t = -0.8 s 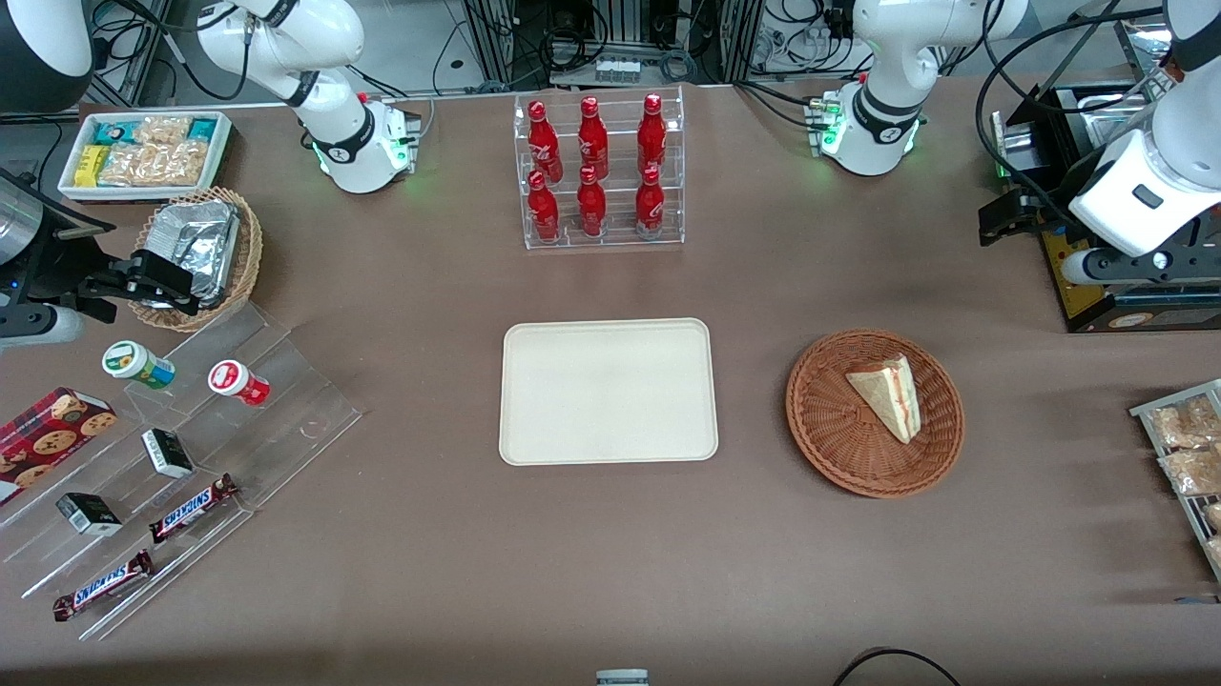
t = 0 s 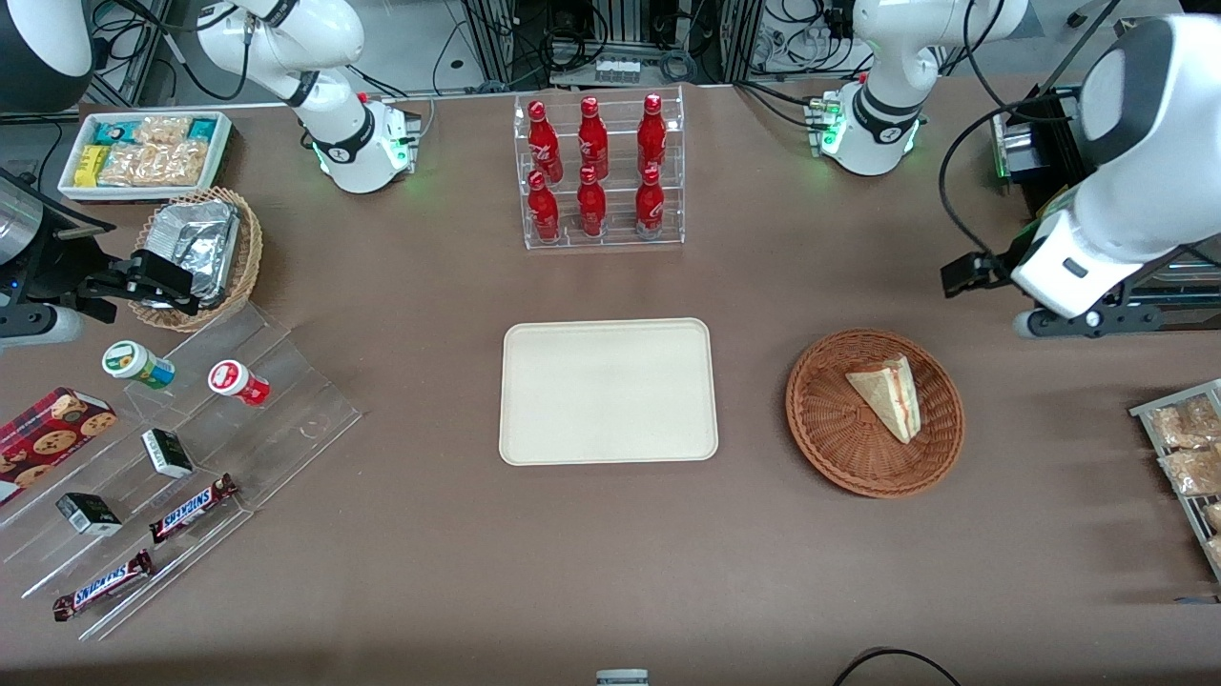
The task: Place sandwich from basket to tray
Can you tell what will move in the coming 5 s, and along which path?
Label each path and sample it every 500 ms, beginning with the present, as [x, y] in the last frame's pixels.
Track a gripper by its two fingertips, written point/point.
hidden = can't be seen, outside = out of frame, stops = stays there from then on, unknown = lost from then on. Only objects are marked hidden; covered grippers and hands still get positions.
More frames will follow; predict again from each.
triangular sandwich: [887, 396] [887, 396] [887, 396] [887, 396] [887, 396] [887, 396] [891, 393] [895, 389] [887, 377] [836, 365] [756, 360]
gripper: [949, 291]/[1019, 287] [919, 337]/[977, 319] [900, 351]/[951, 329] [897, 358]/[944, 335] [890, 369]/[934, 346] [882, 385]/[922, 361] [879, 386]/[906, 368] [888, 379]/[900, 372] [895, 352]/[904, 348] [841, 339]/[851, 337] [748, 329]/[757, 329]

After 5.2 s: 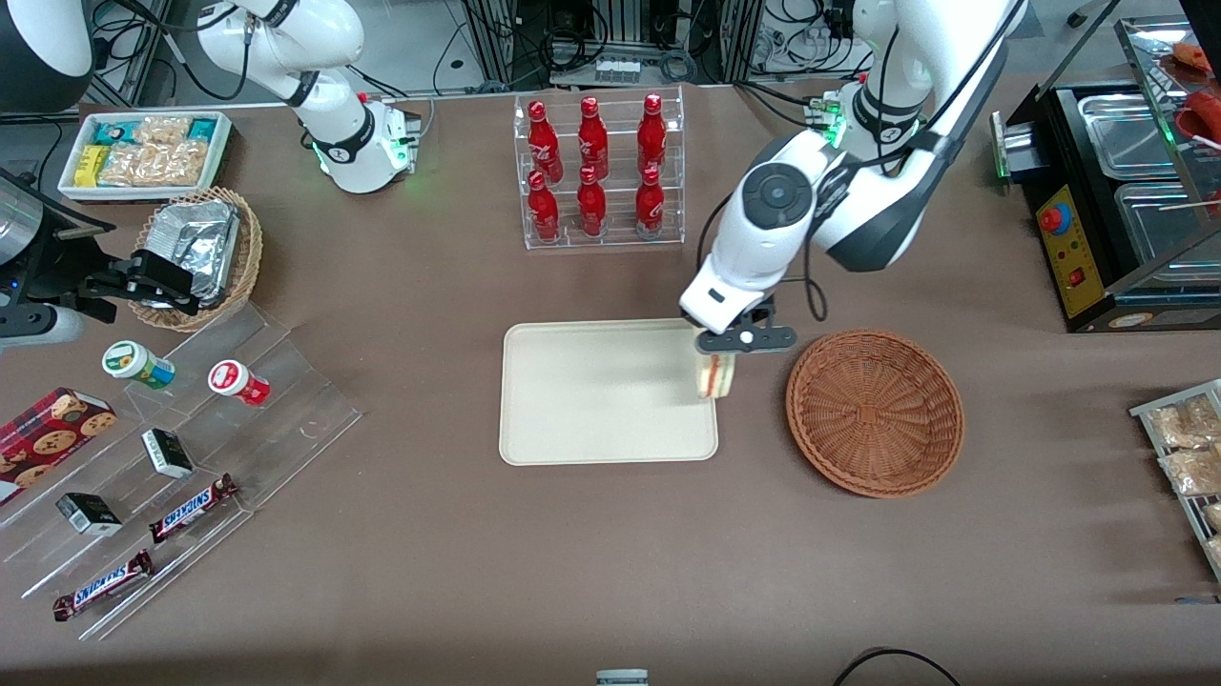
triangular sandwich: [715, 360] [688, 370] [664, 375] [655, 379] stops
gripper: [713, 330]/[722, 330] [683, 348]/[692, 347] [660, 350]/[669, 349] [652, 354]/[660, 354] [653, 360]/[661, 360] [651, 364]/[667, 364] [635, 371]/[684, 367] [623, 380]/[674, 369] [627, 375]/[681, 358] [660, 369]/[720, 345] [733, 361]/[800, 342]

